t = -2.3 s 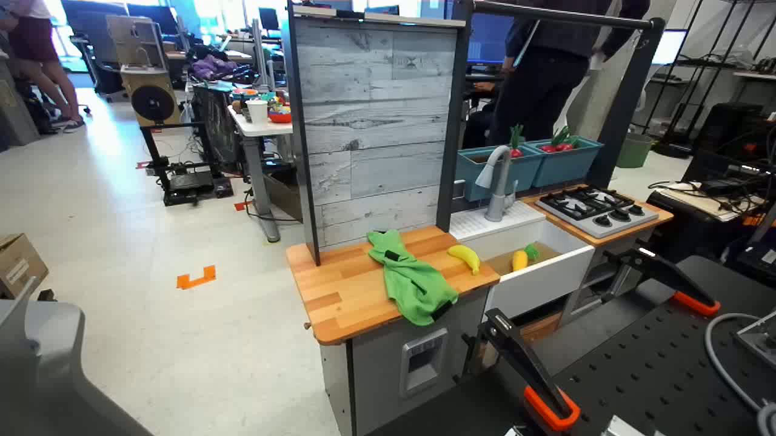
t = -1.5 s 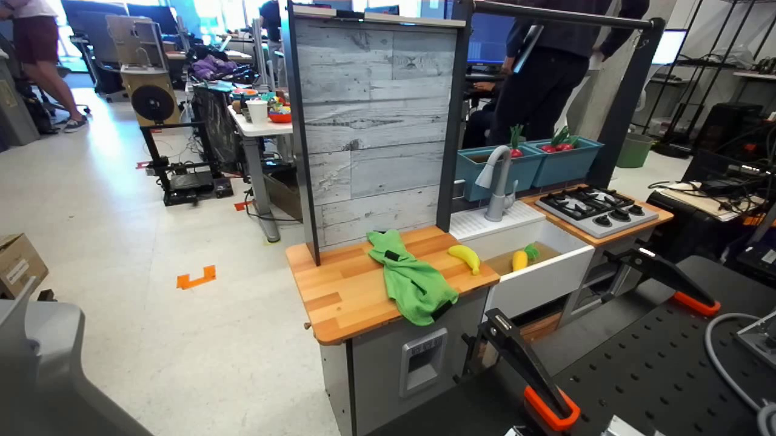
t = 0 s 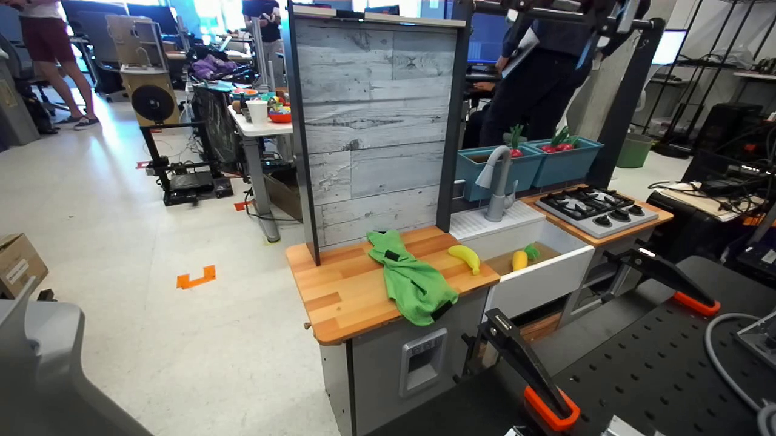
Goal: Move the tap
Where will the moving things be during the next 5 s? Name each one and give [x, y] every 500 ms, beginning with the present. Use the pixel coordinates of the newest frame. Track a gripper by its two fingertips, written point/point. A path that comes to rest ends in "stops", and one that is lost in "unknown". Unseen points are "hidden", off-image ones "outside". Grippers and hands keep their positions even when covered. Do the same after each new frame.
gripper: [581, 70]/[514, 51] [540, 85]/[484, 68] [539, 85]/[484, 68] [522, 129]/[475, 112] [524, 147]/[483, 132] [518, 147]/[484, 131] [505, 158]/[477, 143] [505, 171]/[479, 157] [504, 172]/[492, 166] [500, 174]/[498, 173] [504, 177]/[501, 176]

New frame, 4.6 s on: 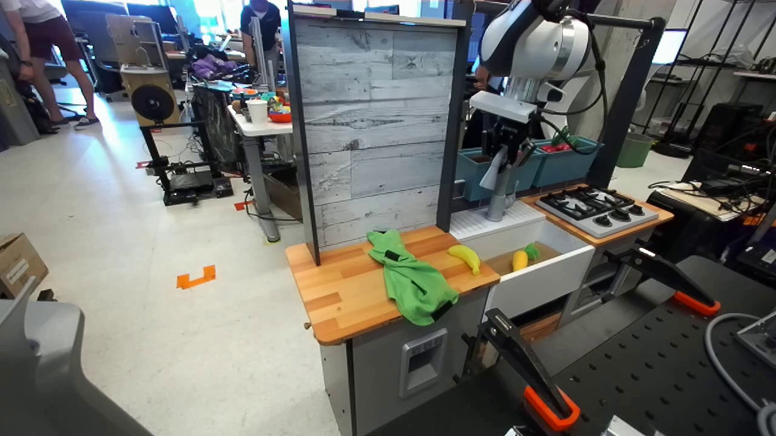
gripper: [501, 176]/[499, 175] [507, 178]/[500, 176] [521, 181]/[495, 175] [523, 178]/[488, 170] [518, 173]/[487, 166] [503, 172]/[492, 169] [502, 172]/[494, 170] [506, 172]/[497, 171] [510, 173]/[501, 171] [511, 173]/[502, 171] [523, 178]/[509, 175]

